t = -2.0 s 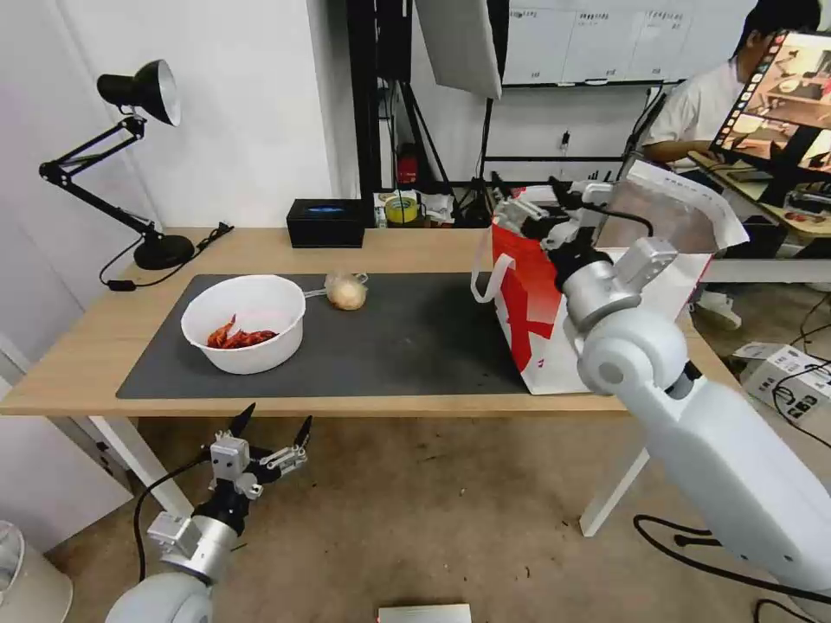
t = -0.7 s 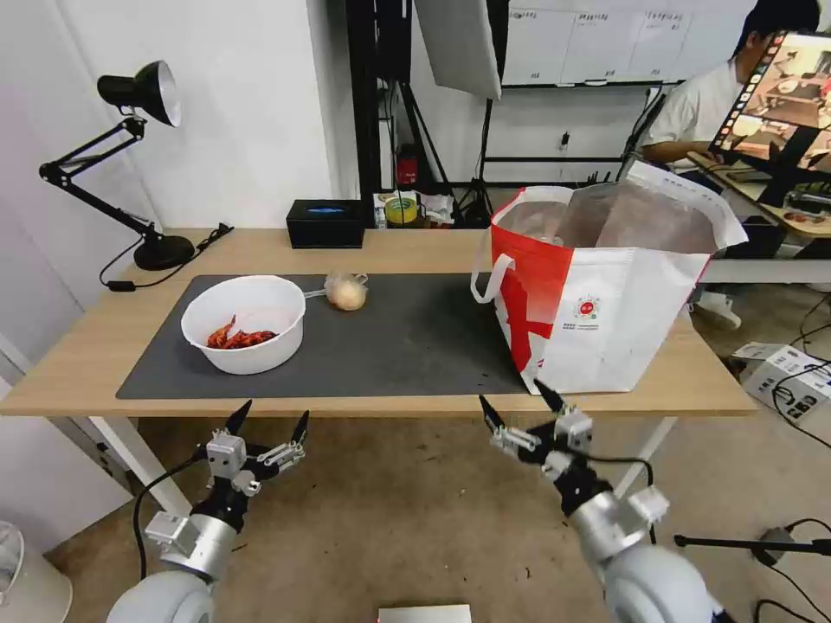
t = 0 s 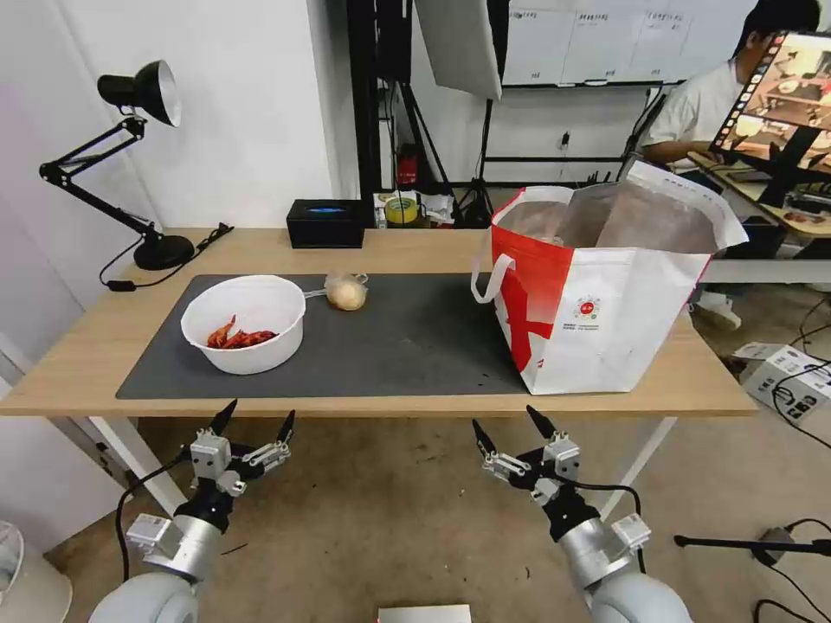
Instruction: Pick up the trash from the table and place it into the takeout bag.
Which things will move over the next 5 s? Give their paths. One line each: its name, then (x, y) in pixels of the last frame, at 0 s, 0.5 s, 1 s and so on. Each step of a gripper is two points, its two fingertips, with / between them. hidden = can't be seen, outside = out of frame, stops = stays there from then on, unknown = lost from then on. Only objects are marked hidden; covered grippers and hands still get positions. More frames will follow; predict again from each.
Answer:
robot's right gripper: (527, 411)/(475, 426) (521, 398)/(470, 412) (493, 380)/(444, 394) (451, 324)/(405, 333) (424, 270)/(380, 274) (390, 267)/(347, 272) (370, 269)/(329, 281) (368, 281)/(329, 297) (369, 284)/(331, 301) (360, 295)/(335, 306) (351, 300)/(347, 302)

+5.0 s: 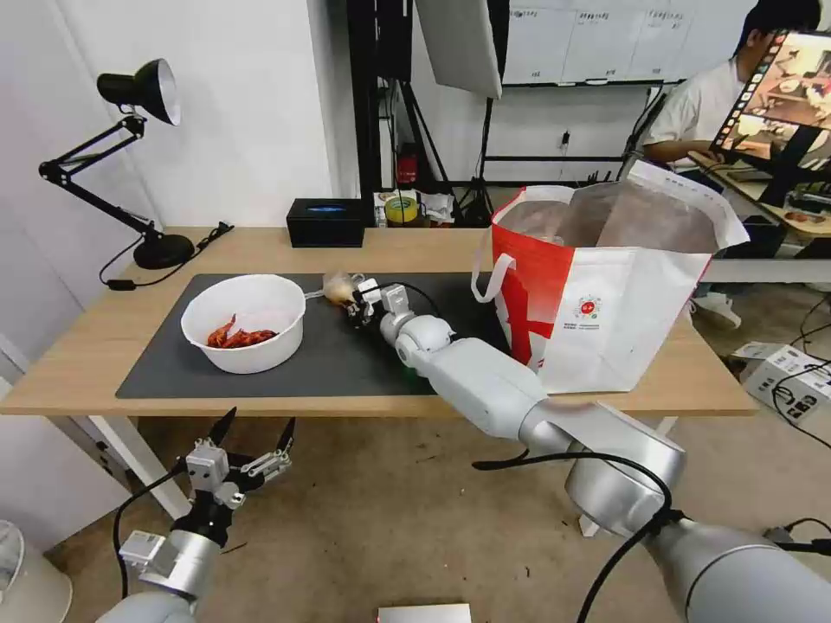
bun in clear plastic bag: (341, 288) (376, 245) (410, 202) (465, 166) (565, 164) (589, 187) hidden hidden hidden hidden hidden
robot's left gripper: (235, 411)/(293, 420) (237, 405)/(295, 414) (240, 410)/(298, 418) (242, 410)/(299, 418) (253, 404)/(309, 414) (262, 402)/(317, 412) (262, 399)/(317, 410) (261, 393)/(316, 404) (257, 392)/(313, 402) (253, 395)/(309, 405) (252, 402)/(309, 411)
robot's right gripper: (351, 300)/(347, 302) (355, 279)/(354, 280) (386, 242)/(384, 242) (445, 192)/(443, 193) (572, 180)/(571, 181) (603, 211)/(579, 212) (620, 215)/(564, 219) (620, 211)/(556, 216) (579, 231)/(516, 247) (553, 345)/(494, 363) (556, 409)/(498, 422)

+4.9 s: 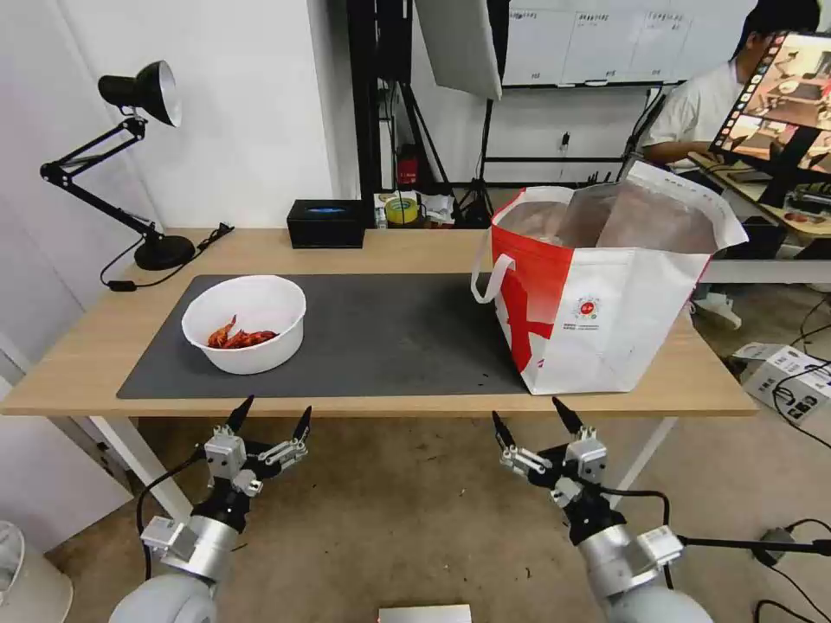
robot's left gripper: (253, 398)/(310, 408) (249, 402)/(306, 411) (232, 382)/(290, 389) (190, 304)/(248, 314) (168, 290)/(225, 297) (145, 323)/(197, 318) (151, 339)/(201, 324) (168, 342)/(215, 325) (179, 339)/(223, 323) (191, 335)/(213, 327) (205, 320)/(205, 320)
robot's right gripper: (553, 401)/(495, 414) (565, 415)/(508, 423) stops

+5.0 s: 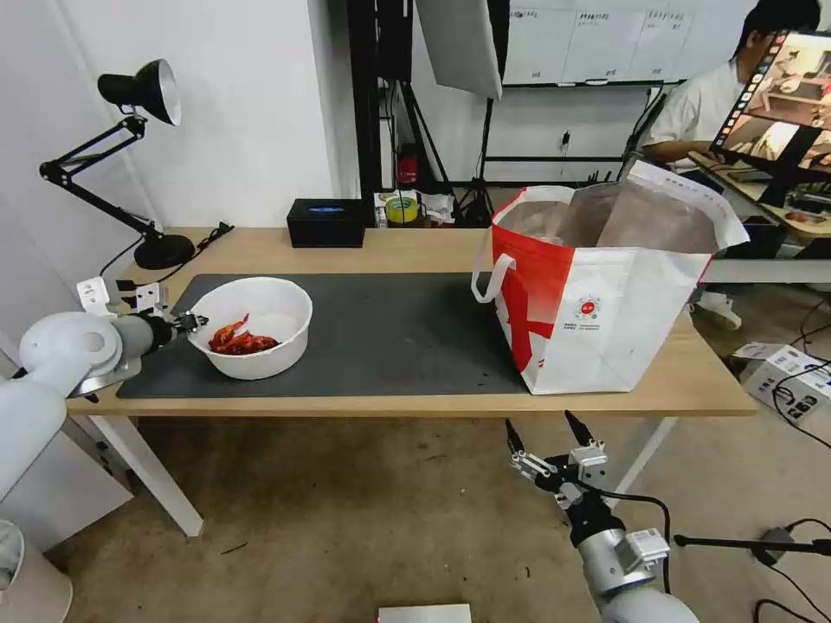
white bowl with crayfish shells: (251, 327) (274, 287) (382, 213) (486, 161) (556, 152) (570, 164) (578, 193) (588, 247) (575, 293) stops
robot's left gripper: (205, 320)/(205, 320) (228, 267)/(228, 267) (330, 192)/(330, 192) (417, 128)/(417, 128) (487, 135)/(487, 134) (503, 139)/(503, 139) (526, 156)/(526, 156) (539, 182)/(556, 186) (466, 172)/(514, 181) (345, 207)/(397, 219) (285, 265)/(334, 277)

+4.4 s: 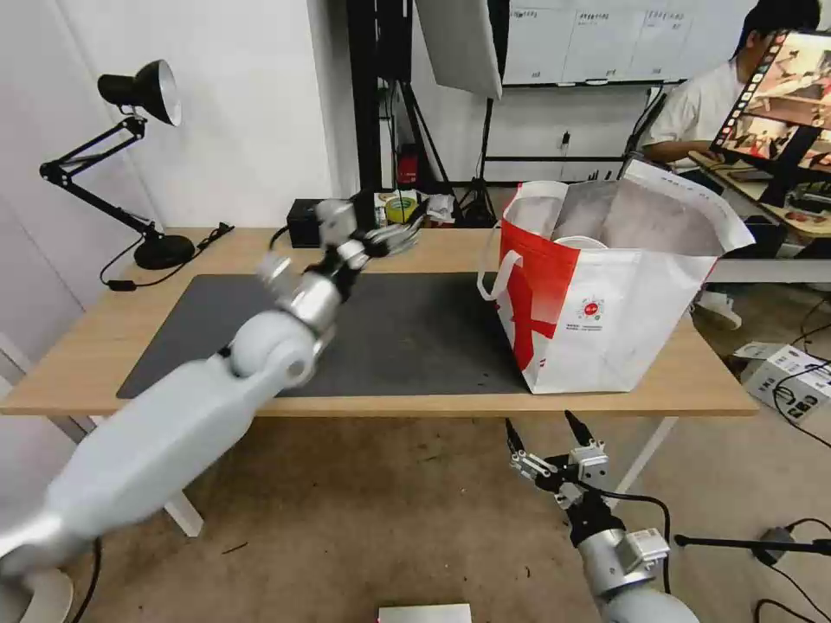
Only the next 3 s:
robot's left gripper: (373, 188)/(425, 199) (289, 250)/(339, 263) (247, 304)/(297, 313) (196, 359)/(250, 366) (163, 411)/(221, 414) (151, 415)/(210, 415) (151, 414)/(211, 415)

